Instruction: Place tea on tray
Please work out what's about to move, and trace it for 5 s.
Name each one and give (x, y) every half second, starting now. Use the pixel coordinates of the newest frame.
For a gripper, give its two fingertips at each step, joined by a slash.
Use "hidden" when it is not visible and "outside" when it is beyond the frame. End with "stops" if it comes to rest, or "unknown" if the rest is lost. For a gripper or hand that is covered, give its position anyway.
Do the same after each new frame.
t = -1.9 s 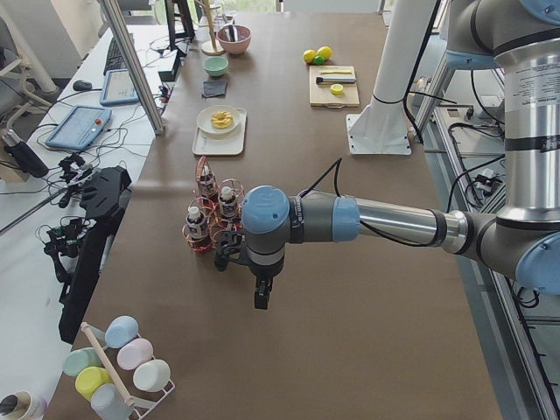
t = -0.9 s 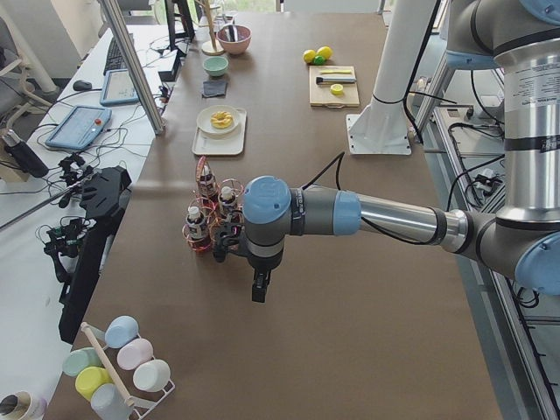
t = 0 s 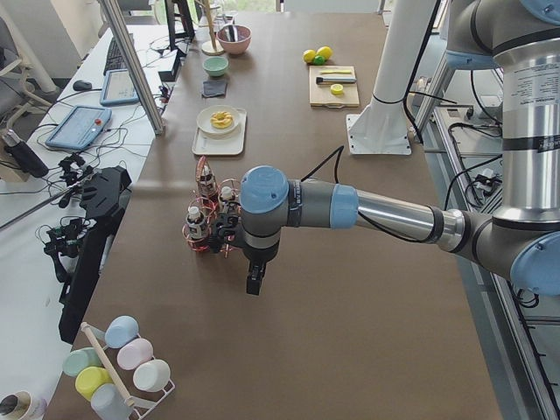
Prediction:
tea bottle with white cap: (229, 208) (229, 208) (229, 208) (229, 208) (229, 208) (229, 208) (229, 208) (228, 206) (225, 200) (221, 193) (233, 173)
robot's left gripper: (255, 290)/(263, 258) (249, 254)/(257, 225) (228, 200)/(237, 177) (216, 198)/(223, 177) (220, 200)/(226, 180) (222, 199)/(226, 184) (222, 201)/(227, 186) (224, 195)/(226, 188) (221, 187)/(223, 179) (214, 180)/(217, 172) (225, 157)/(227, 149)

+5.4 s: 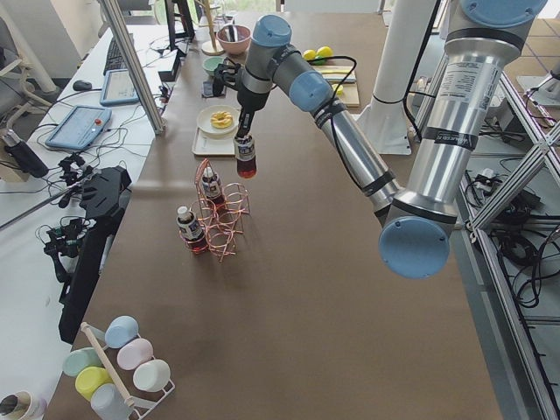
tea bottle with white cap: (245, 155) (259, 126) (274, 116) (284, 114) (291, 116) stops
robot's left gripper: (240, 136)/(242, 128) (254, 109)/(255, 103) (270, 96)/(270, 90) (284, 98)/(284, 93) (290, 100)/(290, 95) (291, 102)/(291, 97) (291, 102)/(291, 90) (273, 100)/(276, 87) (245, 128)/(252, 113) (225, 164)/(236, 149) (219, 194)/(233, 174)
robot's right gripper: (284, 6)/outside (283, 6)/outside (283, 6)/outside (284, 6)/(280, 1) (284, 7)/(281, 1) (284, 7)/(281, 1) (283, 6)/(279, 0) (275, 1)/outside (277, 9)/(276, 5) (287, 36)/(288, 33) (301, 65)/(302, 57)

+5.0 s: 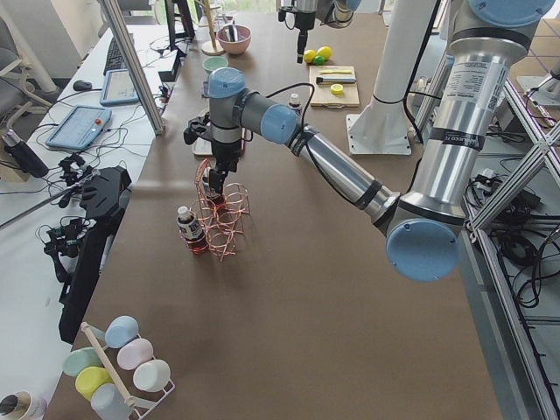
tea bottle with white cap: (294, 119) (294, 119) (294, 119) (294, 119) (294, 119) (292, 118) (281, 112) (267, 109) (247, 115) (228, 122) (214, 127)
robot's left gripper: (220, 193)/(233, 173) (224, 215)/(238, 193) (229, 224)/(244, 200) (232, 229)/(247, 205) (235, 229)/(249, 205) (235, 229)/(250, 205) (235, 228)/(250, 204) (235, 228)/(249, 204) (233, 226)/(248, 202) stops
robot's right gripper: (300, 64)/(302, 57) (303, 85)/(304, 75) (301, 98)/(300, 87) (297, 103)/(296, 92) (296, 104)/(295, 94) (295, 103)/(295, 97) (290, 98)/(289, 94) (260, 91)/(261, 87) (224, 103)/(225, 98) (213, 107)/(214, 102) (211, 110)/(213, 105)

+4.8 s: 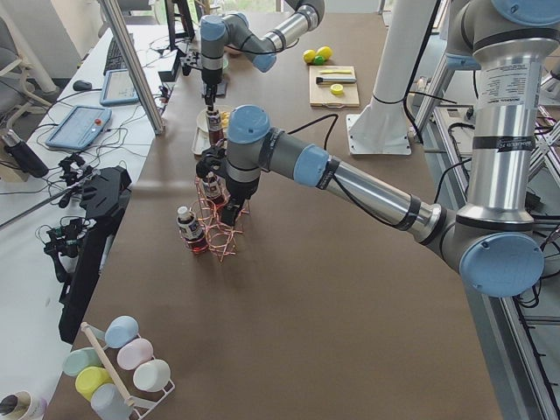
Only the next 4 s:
robot's left gripper: (231, 224)/(246, 200) (230, 223)/(245, 199) (230, 223)/(245, 199) (230, 225)/(244, 201) (232, 239)/(243, 213) (235, 248)/(244, 220) (231, 266)/(240, 236) (231, 264)/(241, 235) (234, 271)/(245, 242)
robot's right gripper: (211, 110)/(213, 105) (211, 110)/(213, 105) (211, 111)/(213, 103) (206, 90)/(211, 79) (216, 51)/(216, 42) (233, 24)/(230, 16) (254, 12)/(249, 4) (273, 8)/(268, 2) (277, 3)/outside

